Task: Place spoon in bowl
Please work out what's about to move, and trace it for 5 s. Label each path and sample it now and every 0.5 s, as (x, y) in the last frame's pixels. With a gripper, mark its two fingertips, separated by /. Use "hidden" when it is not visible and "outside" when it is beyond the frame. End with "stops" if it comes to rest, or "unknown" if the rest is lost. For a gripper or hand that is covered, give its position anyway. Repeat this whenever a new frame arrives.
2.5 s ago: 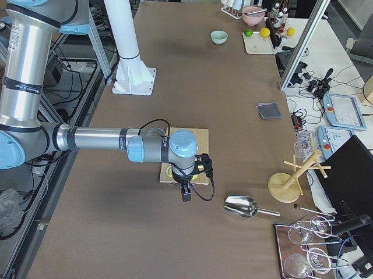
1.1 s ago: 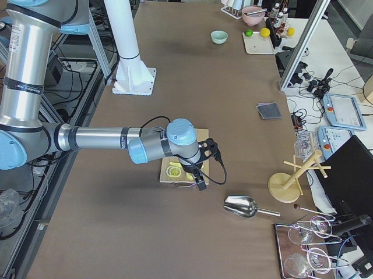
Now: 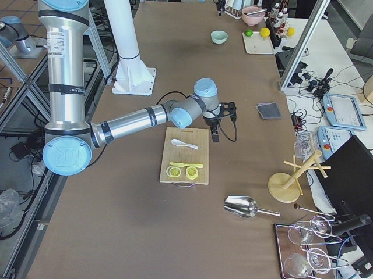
light green bowl: (219, 37) (219, 37) (219, 38) (220, 43) (221, 49) hidden hidden hidden hidden (199, 85) (199, 85)
left gripper: (214, 142)/(218, 142) (212, 140)/(216, 140) (211, 138)/(214, 138) (210, 138)/(214, 138) (210, 137)/(213, 137) (210, 137)/(214, 137) (210, 136)/(214, 136) (207, 136)/(211, 136) (201, 135)/(205, 136) (195, 134)/(199, 135) (187, 141)/(192, 140)
right gripper: (219, 15)/(221, 15) (219, 24)/(221, 24) (219, 32)/(220, 32) (220, 40)/(221, 40) (220, 47)/(222, 47) (211, 59)/(213, 59) (202, 71)/(205, 71) (203, 64)/(205, 64) (212, 42)/(214, 42) (220, 20)/(223, 20) outside

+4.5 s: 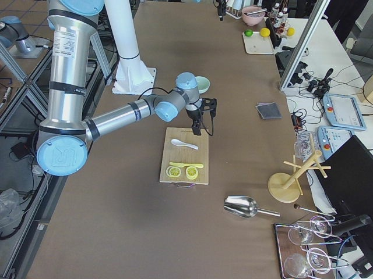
white spoon: (184, 144) (184, 144) (184, 144) (184, 144) (184, 145) (186, 134) (190, 112) (194, 89) (198, 79) (201, 83) (205, 87)
left gripper: (195, 134)/(199, 135) (187, 141)/(192, 140) (180, 148)/(184, 144) (180, 147)/(184, 144) (181, 147)/(184, 144) (183, 135)/(186, 133) (188, 113)/(190, 111) (192, 91)/(195, 88) (196, 80)/(198, 78) (198, 80)/(201, 77) (201, 82)/(205, 80)

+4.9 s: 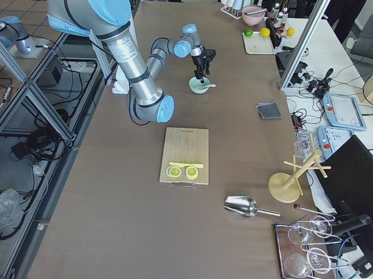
left gripper: (199, 81)/(203, 78) (211, 89)/(214, 89) (212, 116)/(215, 116) (211, 146)/(216, 145) (204, 175)/(208, 173) (182, 203)/(186, 203) (181, 204)/(185, 204) (181, 203)/(185, 203) stops

